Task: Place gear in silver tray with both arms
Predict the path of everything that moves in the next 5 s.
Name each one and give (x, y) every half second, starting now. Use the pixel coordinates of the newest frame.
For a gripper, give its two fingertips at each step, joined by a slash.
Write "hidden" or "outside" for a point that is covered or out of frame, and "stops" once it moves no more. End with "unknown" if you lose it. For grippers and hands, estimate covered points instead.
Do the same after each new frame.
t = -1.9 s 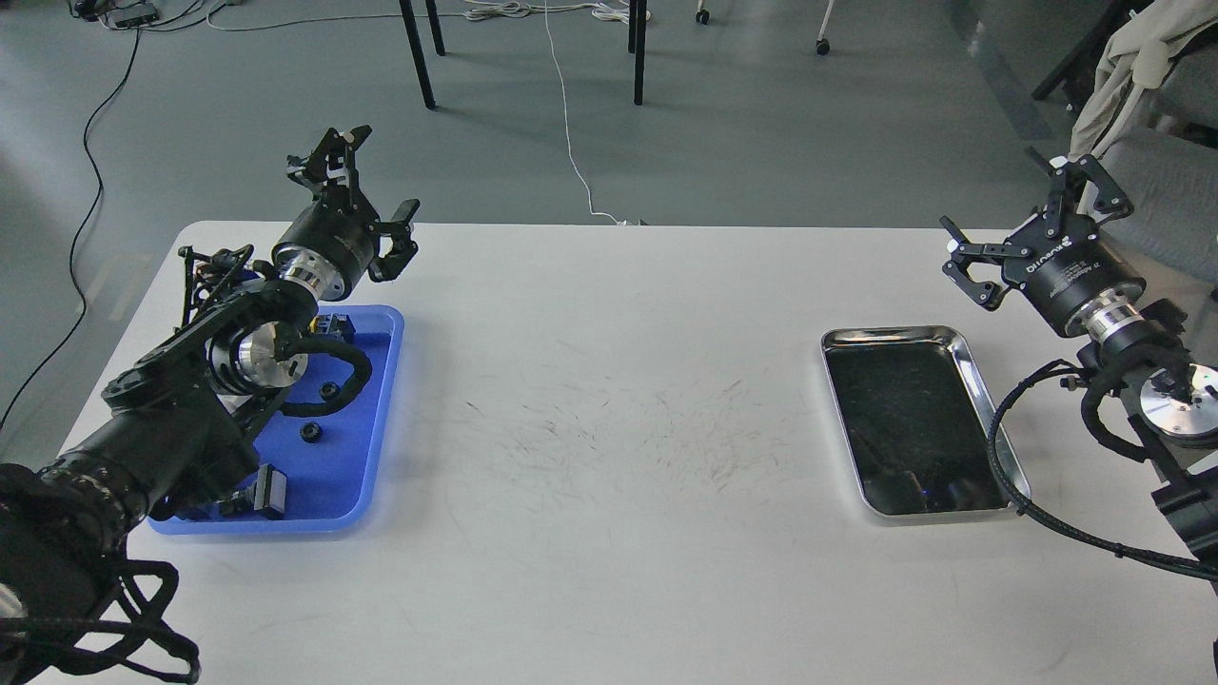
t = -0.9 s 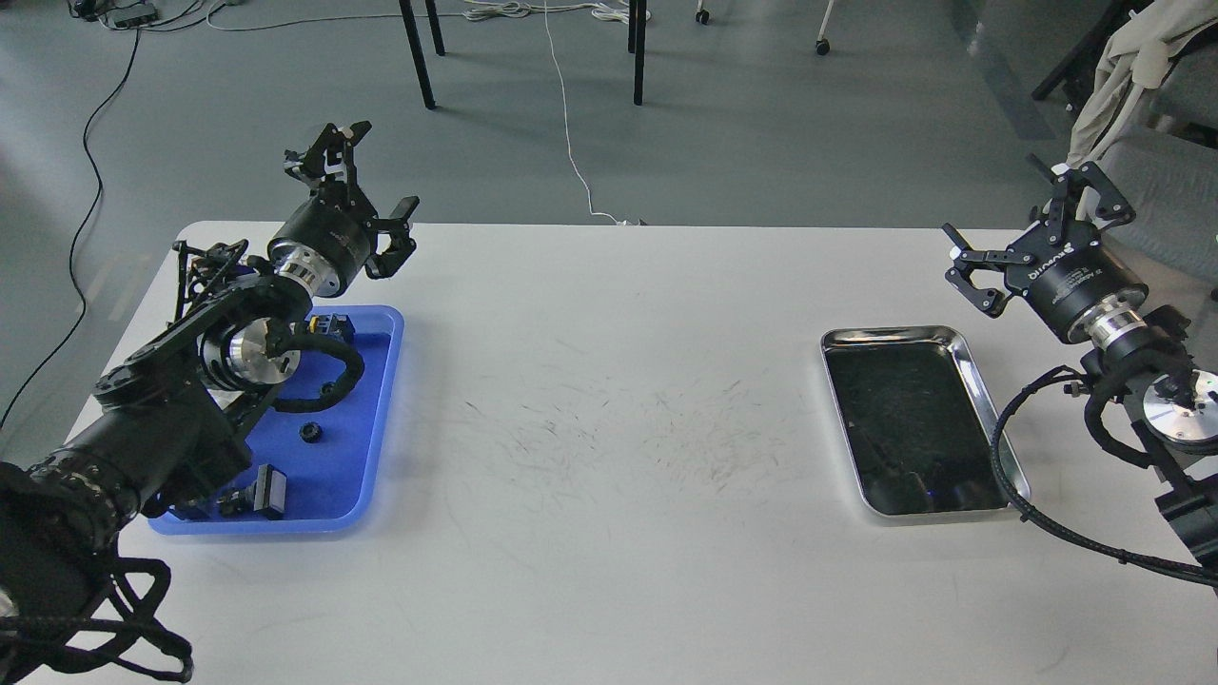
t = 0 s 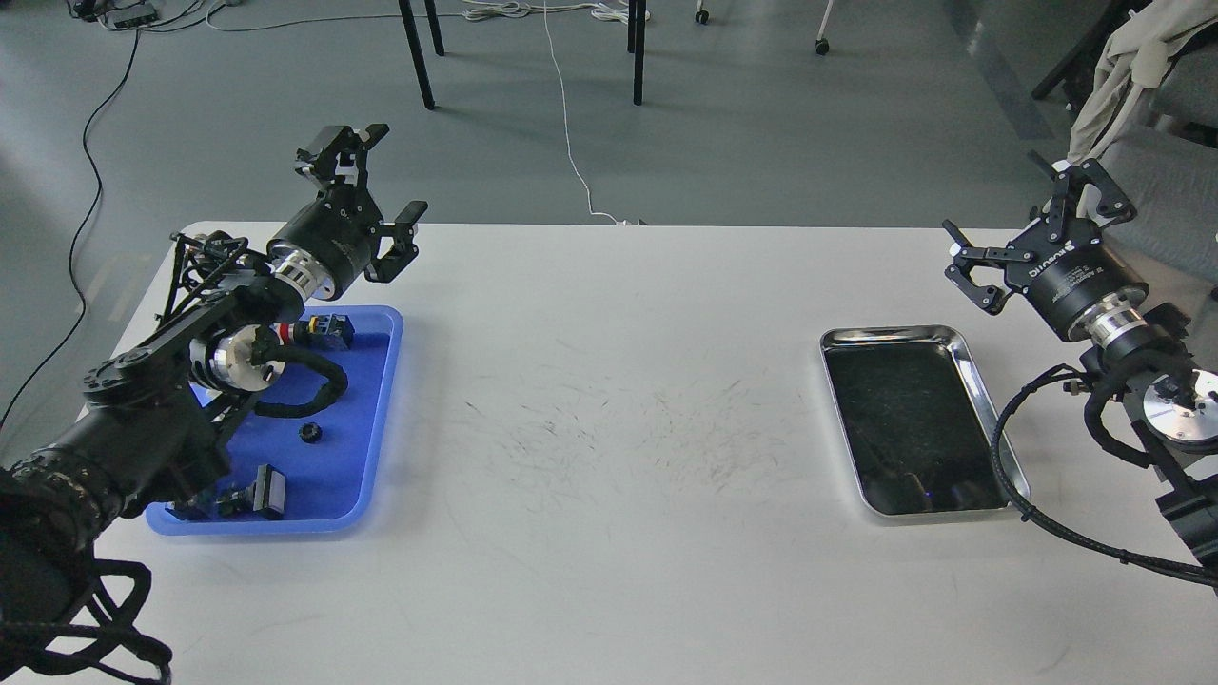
small black gear: hidden hidden (329, 392) (329, 392) (329, 392) (329, 392) (329, 392) (329, 392) (329, 392) (429, 382) (602, 365)
robot's left gripper: (377, 132)/(416, 201) (385, 154)/(376, 217) (384, 330)/(324, 316) (362, 389)/(307, 361) (368, 403)/(326, 375) (351, 402)/(310, 373) (353, 393)/(324, 373) (345, 395)/(325, 380) (333, 395)/(324, 388) (313, 347)/(308, 343) (551, 274)/(545, 269)

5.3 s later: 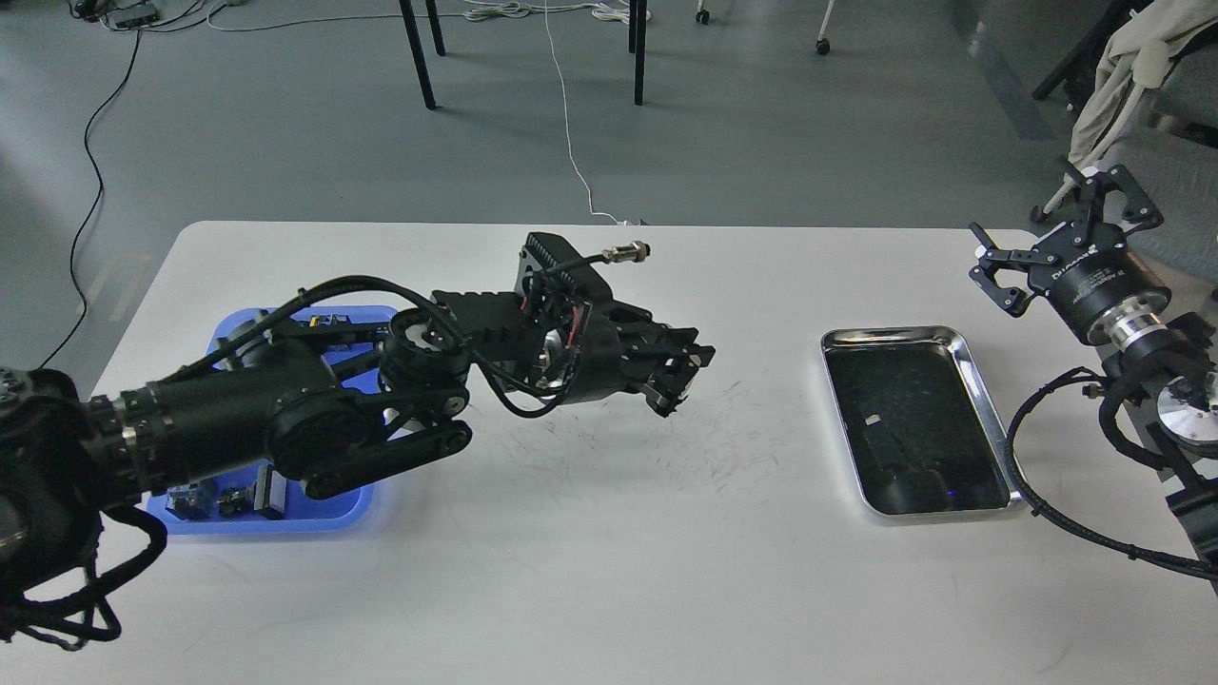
small black gear: (698, 356) (719, 422) (701, 443) (704, 459) (704, 459) (704, 459) (704, 459) (704, 459) hidden (695, 459) (772, 427)
robot's left gripper: (724, 366)/(719, 360) (704, 426)/(698, 421) (713, 447)/(693, 432) (750, 427)/(690, 401) (575, 157)/(543, 203) (238, 134)/(267, 208) (216, 166)/(244, 237) stops
robot's right gripper: (1062, 164)/(981, 223) (1075, 166)/(994, 225) (1051, 184)/(975, 244) (985, 150)/(921, 220) (816, 74)/(789, 165) (586, 239)/(641, 291) (665, 415)/(733, 399) (653, 460)/(714, 437) (680, 470)/(709, 457) (693, 463)/(694, 463) (837, 318)/(839, 318)

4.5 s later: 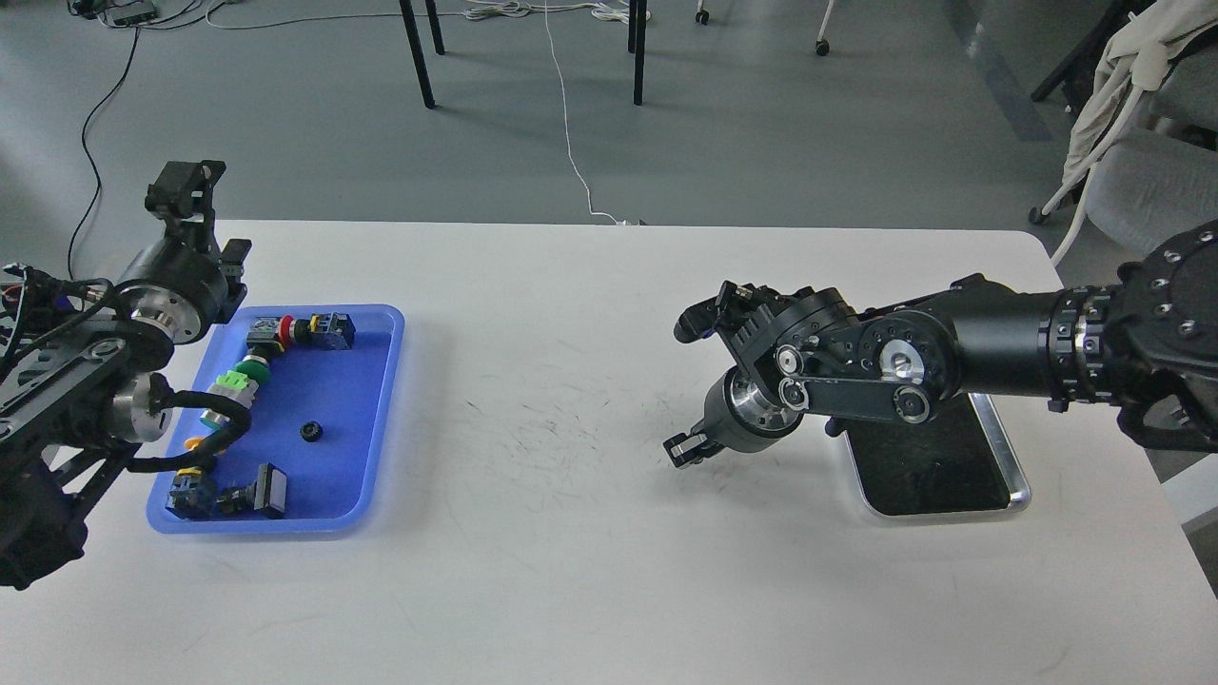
small black gear: (695, 455) (779, 425) (864, 395) (893, 386) stops
small black gear: (310, 432) (310, 432) (310, 432) (310, 432) (310, 432) (310, 432) (310, 432) (310, 432) (310, 432) (313, 417) (420, 351)
robot's left gripper: (208, 167)/(237, 238) (216, 166)/(244, 237) (221, 165)/(248, 236) (217, 164)/(243, 235) (138, 107)/(161, 186) (251, 277)/(193, 299) (329, 415)/(270, 379) (336, 442)/(283, 410) (329, 440)/(295, 421) (315, 436)/(311, 433) (379, 312)/(375, 308)
robot's right gripper: (693, 456)/(694, 456) (857, 329)/(859, 328) (894, 382)/(906, 382) (853, 349)/(920, 354) (874, 78)/(880, 153) (991, 178)/(916, 233) (976, 231)/(908, 285) (962, 243)/(897, 298) (960, 240)/(895, 295) (959, 240)/(894, 295) (956, 225)/(891, 281)

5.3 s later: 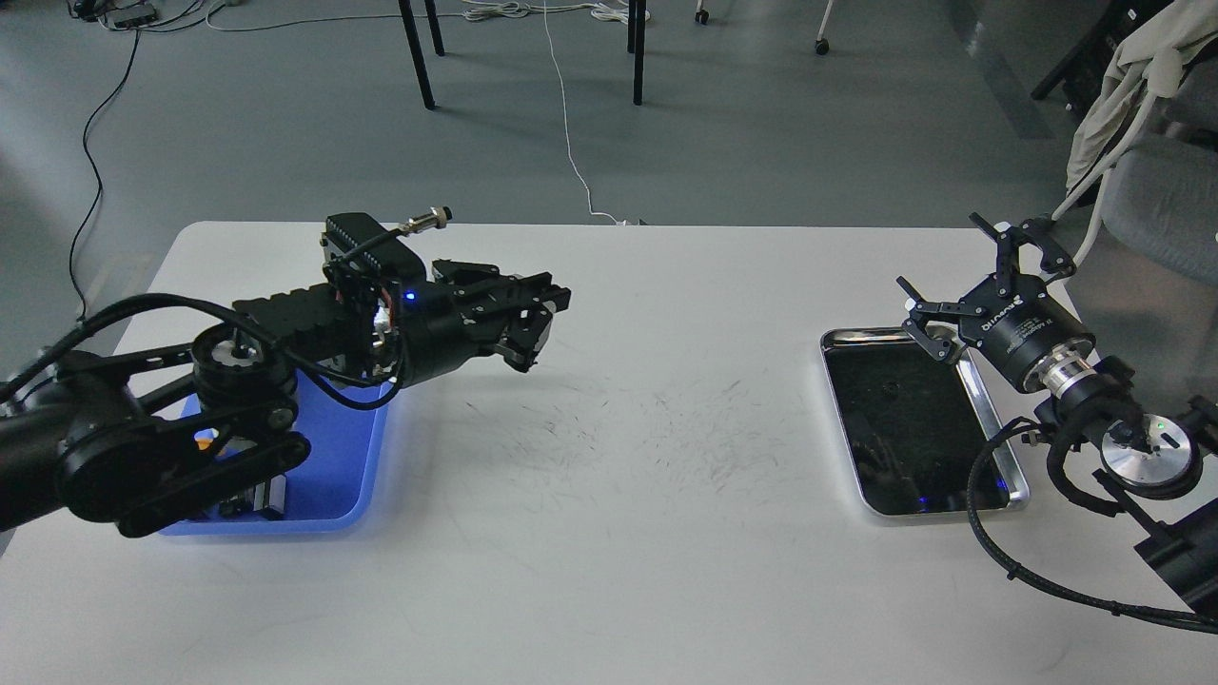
small black gear: (552, 291) (726, 364) (689, 390) (685, 433) stops
robot's left gripper: (555, 292)/(550, 289) (744, 367)/(739, 364) (694, 390)/(690, 387) (694, 432)/(688, 428) (720, 452)/(662, 413) (728, 277)/(663, 276) (338, 103)/(336, 175) (252, 137)/(270, 212) (241, 137)/(259, 212) stops
robot's right gripper: (971, 219)/(904, 275) (994, 209)/(924, 265) (1018, 213)/(945, 268) (1018, 212)/(944, 266) (1008, 216)/(936, 271) (944, 157)/(880, 229) (713, 199)/(725, 274) (662, 410)/(732, 401) (655, 425)/(721, 410) (663, 427)/(723, 415) (659, 431)/(711, 421)

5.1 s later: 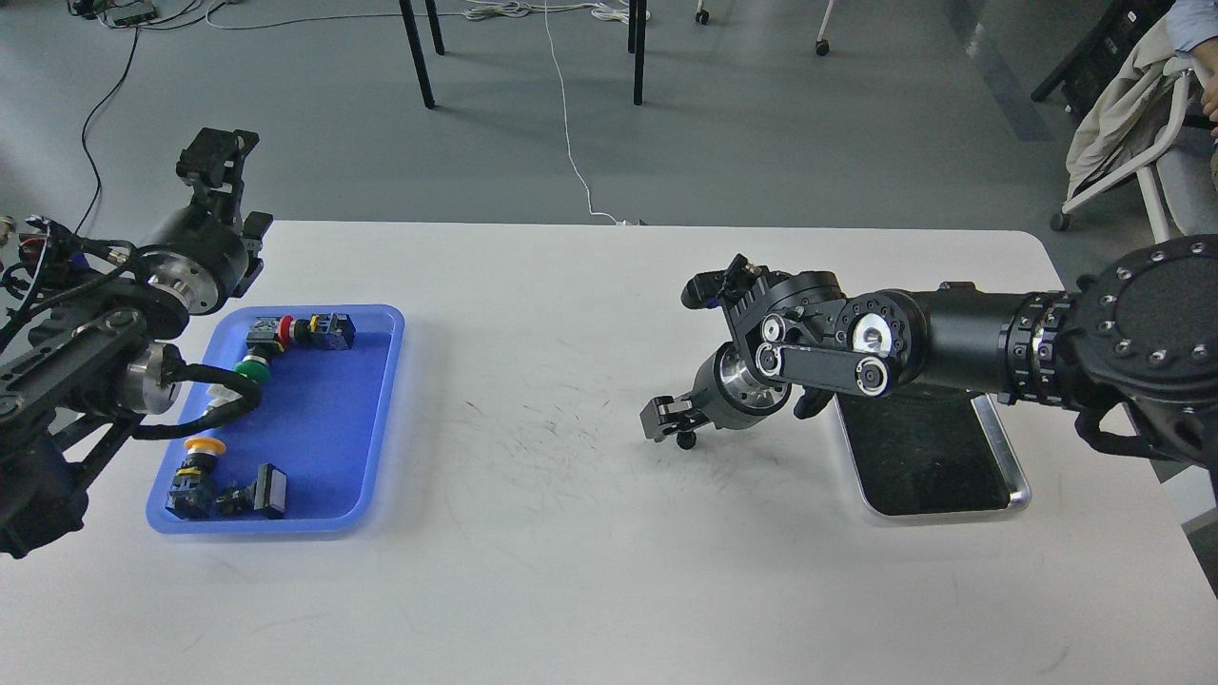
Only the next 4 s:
small black gear: (685, 438) (685, 438) (684, 438) (675, 427) (698, 403) (815, 413) (908, 422) (900, 430) (900, 430)
robot's right gripper: (661, 432)/(710, 423) (660, 439)/(707, 430) (672, 445)/(698, 440) (683, 436)/(685, 436) (633, 362)/(635, 362) (869, 358)/(870, 358) (899, 436)/(908, 437) (855, 379)/(920, 394) (895, 81)/(913, 154)

